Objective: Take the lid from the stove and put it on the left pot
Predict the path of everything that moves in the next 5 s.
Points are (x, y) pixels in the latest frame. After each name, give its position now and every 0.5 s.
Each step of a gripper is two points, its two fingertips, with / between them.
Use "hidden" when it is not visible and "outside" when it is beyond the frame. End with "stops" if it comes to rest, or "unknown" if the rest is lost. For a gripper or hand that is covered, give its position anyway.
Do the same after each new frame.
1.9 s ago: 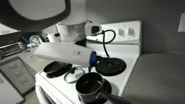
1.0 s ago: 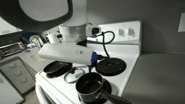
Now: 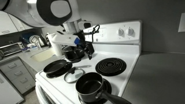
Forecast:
black robot gripper: (90, 59)/(80, 56) (89, 59)/(79, 57) (85, 62)/(76, 59) (82, 64)/(73, 61) (79, 66)/(71, 63) (76, 67)/(69, 65) (74, 69)/(68, 66) (72, 72)/(66, 68) (74, 74)/(67, 70) (77, 73)/(69, 70) (80, 72)/(72, 69)

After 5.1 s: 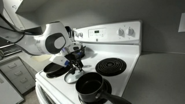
black robot gripper: (81, 71)/(73, 68) (79, 69)/(71, 66) (75, 70)/(69, 68) (74, 74)/(68, 70) (73, 76)/(68, 72) (73, 76)/(69, 73) (72, 76)/(70, 74) (72, 76)/(70, 74) (73, 76)/(70, 74) (76, 76)/(69, 72) (79, 73)/(71, 71)

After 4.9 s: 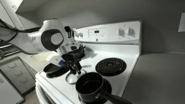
glass lid with black knob: (76, 76) (76, 76) (76, 76) (75, 76) (75, 76) (75, 75) (76, 70) (75, 68) (71, 65) (72, 66) (72, 70)
black robot gripper: (79, 74)/(71, 71) (79, 72)/(71, 69) (76, 73)/(72, 72) (75, 74)/(72, 72) (75, 73)/(73, 72) (75, 72)/(73, 71) (76, 67)/(73, 66) (74, 65)/(72, 64) (71, 62)/(68, 61) (71, 63)/(68, 62) (71, 66)/(68, 65)

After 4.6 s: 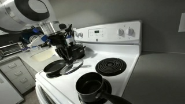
glass lid with black knob: (72, 67) (72, 70) (74, 74) (85, 73) (89, 75) (90, 80) (89, 81) (87, 82) (86, 84) (88, 84) (89, 84)
black robot gripper: (71, 63)/(69, 62) (71, 67)/(68, 66) (72, 70)/(70, 68) (83, 71)/(80, 69) (88, 73)/(86, 71) (90, 77)/(87, 76) (90, 78)/(86, 77) (87, 79)/(84, 78) (86, 82)/(83, 80) (88, 81)/(85, 80) (90, 81)/(85, 79)

